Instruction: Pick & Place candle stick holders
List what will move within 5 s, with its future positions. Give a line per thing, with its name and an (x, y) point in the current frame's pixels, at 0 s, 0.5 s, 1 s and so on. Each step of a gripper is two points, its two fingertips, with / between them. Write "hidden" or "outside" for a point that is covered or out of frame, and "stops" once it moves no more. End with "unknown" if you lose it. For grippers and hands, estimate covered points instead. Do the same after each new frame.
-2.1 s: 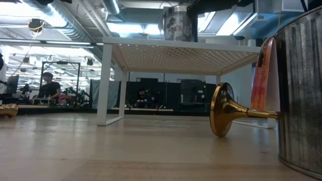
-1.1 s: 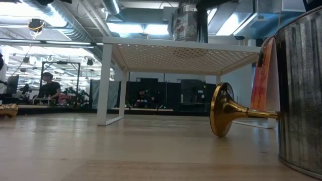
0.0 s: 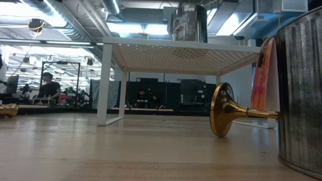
shiny silver cup: (190, 26) (185, 24) (181, 23) (177, 24) stops
white perforated metal shelf: (182, 74) (179, 74) (175, 73) stops
robot's left gripper: outside outside (127, 9)/(126, 9) (129, 24)/(129, 24) outside outside outside (58, 5)/(58, 5) (26, 56)/(26, 56) outside outside

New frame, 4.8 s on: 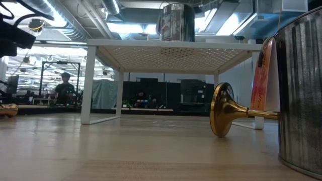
gold candlestick holder: (7, 110) (7, 110) (7, 110) (6, 110) (5, 110) (5, 110) (5, 110) (5, 110) (6, 110) (22, 105) (39, 93)

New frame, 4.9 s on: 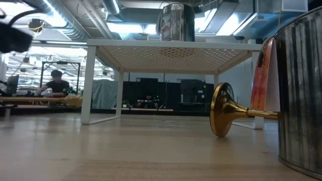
gold candlestick holder: (34, 101) (56, 61) (81, 27) (98, 12) (108, 7) (116, 3) hidden hidden hidden (142, 13) (154, 19)
robot's left gripper: outside (39, 68)/(40, 68) (94, 22)/(94, 22) (99, 11)/(100, 10) (109, 2)/(109, 1) outside outside outside outside (144, 12)/(144, 12) (159, 25)/(159, 25)

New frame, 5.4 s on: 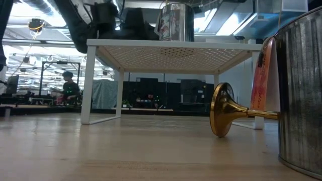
robot's left gripper: (169, 34)/(169, 33) (170, 38)/(170, 38) (170, 38)/(170, 37) (169, 41)/(169, 41) (174, 46)/(174, 46) (174, 48)/(174, 47) (174, 51)/(175, 50) (175, 51)/(176, 48) (173, 48)/(175, 44) (163, 44)/(167, 40) (146, 37)/(149, 33)

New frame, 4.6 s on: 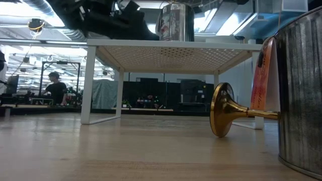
robot's left gripper: (158, 45)/(162, 42) (145, 30)/(148, 27) outside outside outside outside outside outside outside outside outside

